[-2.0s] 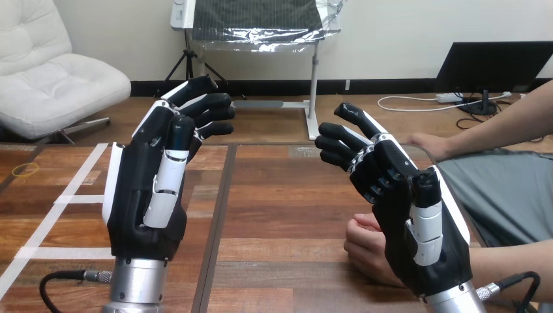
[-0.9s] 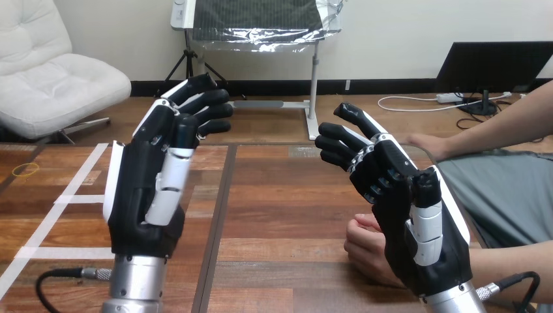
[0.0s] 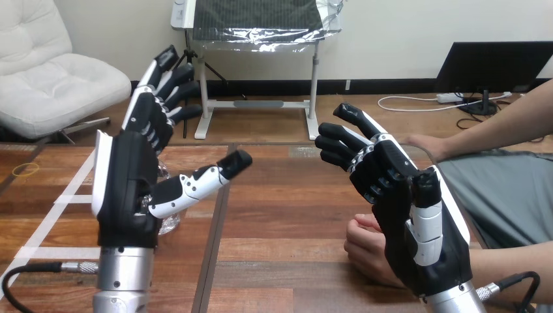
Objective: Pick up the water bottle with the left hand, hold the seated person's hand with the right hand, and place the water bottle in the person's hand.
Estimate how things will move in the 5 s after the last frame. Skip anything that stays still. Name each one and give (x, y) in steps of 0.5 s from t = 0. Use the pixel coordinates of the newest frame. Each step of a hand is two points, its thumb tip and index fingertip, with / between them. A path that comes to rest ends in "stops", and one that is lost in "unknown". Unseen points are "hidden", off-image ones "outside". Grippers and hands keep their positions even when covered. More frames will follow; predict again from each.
left robot hand: (247, 156)/(173, 49) (243, 156)/(162, 42) (227, 134)/(139, 22) (206, 112)/(114, 10) (190, 109)/(101, 26) (184, 116)/(100, 48) (182, 121)/(101, 61) (185, 128)/(106, 71) (186, 136)/(107, 82) (187, 145)/(110, 95) (190, 153)/(114, 106)

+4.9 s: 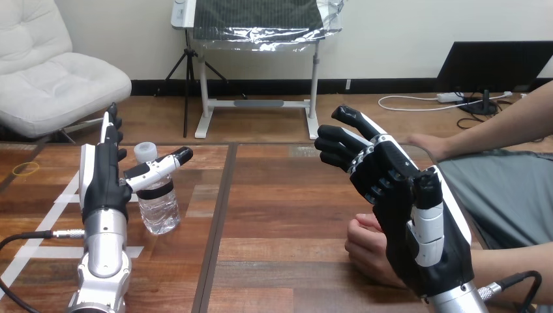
left robot hand: (189, 152)/(113, 105) (191, 156)/(117, 113) (194, 166)/(121, 123) (194, 172)/(123, 132) (195, 181)/(125, 144) (196, 184)/(126, 148) (198, 183)/(130, 149) (199, 181)/(132, 149) (200, 181)/(134, 149) (200, 180)/(135, 152) (200, 181)/(138, 156)

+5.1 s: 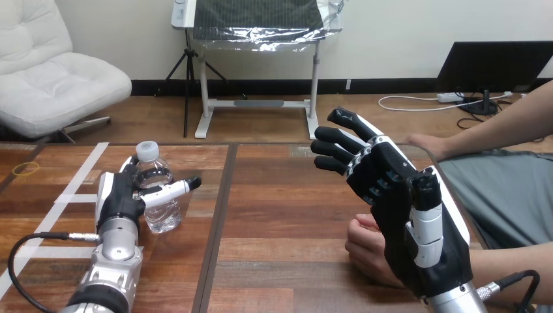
clear plastic water bottle: (157, 189) (158, 191) (159, 193) (160, 195) (166, 188) (169, 179) (169, 172) (169, 168) (169, 172) (169, 167) (169, 145)
left robot hand: (200, 182)/(138, 157) (197, 183)/(149, 164) (194, 184)/(159, 171) (191, 186)/(169, 177) (197, 180)/(175, 172) (201, 171)/(179, 163) (203, 164)/(182, 156) (204, 161)/(184, 154) (206, 164)/(186, 157) (209, 161)/(187, 152) (212, 141)/(189, 133)
right robot hand: (427, 173)/(331, 113) (427, 173)/(330, 114) (428, 173)/(330, 115) (429, 173)/(329, 116) (428, 173)/(329, 116) (410, 177)/(329, 117) (390, 177)/(338, 118) (377, 174)/(354, 118) (375, 191)/(369, 139) (396, 218)/(393, 168) (422, 231)/(420, 182)

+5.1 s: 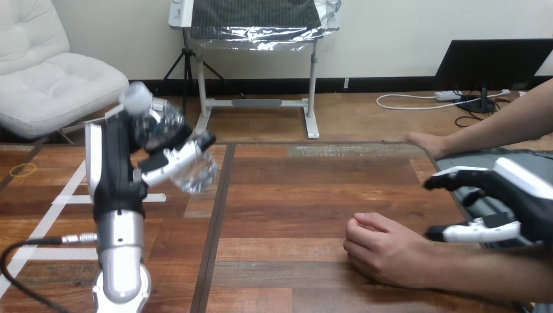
clear plastic water bottle: (169, 140) (173, 126) (174, 124) (175, 125) (171, 125) stops
left robot hand: (213, 137)/(189, 129) (217, 123)/(193, 114) (219, 121)/(195, 113) (219, 122)/(195, 113) (216, 122)/(193, 113) (213, 121)/(189, 113) stops
right robot hand: (428, 233)/(425, 184) (448, 231)/(448, 181) (460, 239)/(458, 187) (467, 254)/(460, 198) (467, 273)/(455, 211) (465, 283)/(450, 219) (465, 297)/(442, 227) (467, 303)/(437, 229) (465, 303)/(437, 232) (463, 303)/(437, 236) (460, 302)/(436, 239)

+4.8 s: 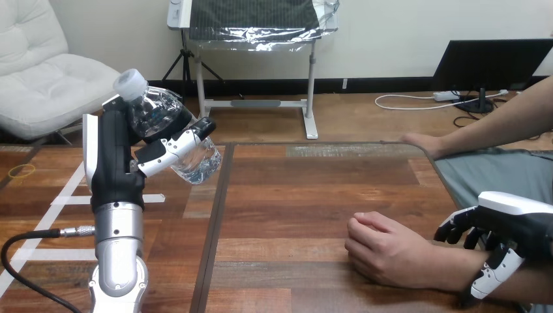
clear plastic water bottle: (168, 128) (168, 128) (167, 128) (166, 127) (163, 127) (160, 126) stops
left robot hand: (213, 123)/(188, 115) (212, 123)/(188, 115) (211, 123)/(187, 115) (210, 122)/(186, 114) (207, 121)/(183, 114) (204, 120)/(180, 113) stops
right robot hand: (461, 303)/(436, 238) (459, 301)/(436, 240) (456, 299)/(437, 242) (452, 295)/(439, 243) (446, 292)/(441, 244) (439, 289)/(444, 245) (440, 290)/(444, 245) (441, 293)/(444, 245) (444, 297)/(443, 246) (449, 301)/(441, 246) (447, 302)/(439, 246)

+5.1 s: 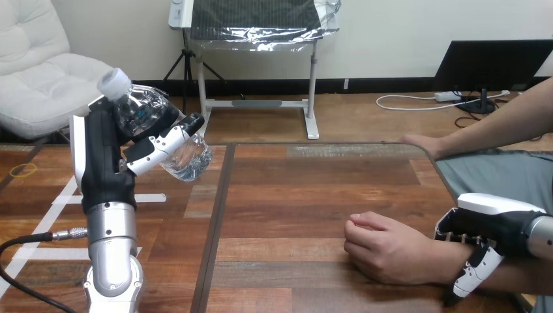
clear plastic water bottle: (156, 125) (156, 125) (156, 125) (156, 125) (158, 122) (163, 109) (177, 104) (190, 98) (204, 95) (223, 101) (242, 107)
left robot hand: (201, 119)/(176, 112) (201, 119)/(176, 112) (201, 119)/(176, 112) (201, 119)/(176, 112) (203, 115)/(178, 108) (208, 104)/(183, 95) (219, 98)/(194, 89) (230, 93)/(206, 84) (243, 90)/(219, 81) (261, 96)/(237, 88) (279, 103)/(255, 95)
right robot hand: (447, 302)/(439, 246) (442, 297)/(433, 245) (448, 300)/(435, 244) (448, 300)/(437, 244) (446, 297)/(438, 242) (442, 285)/(435, 233) (435, 268)/(430, 213) (429, 251)/(424, 193) (421, 236)/(418, 175) (411, 227)/(407, 166) (400, 219)/(397, 157)
human hand on the left: (352, 217)/(352, 231) (350, 220)/(350, 233) (349, 219)/(350, 233) (349, 219)/(350, 232) (350, 217)/(350, 230) (346, 210)/(343, 224) (342, 185)/(323, 208) (337, 159)/(303, 193) (332, 136)/(286, 178) (322, 126)/(275, 171) (312, 115)/(264, 164)

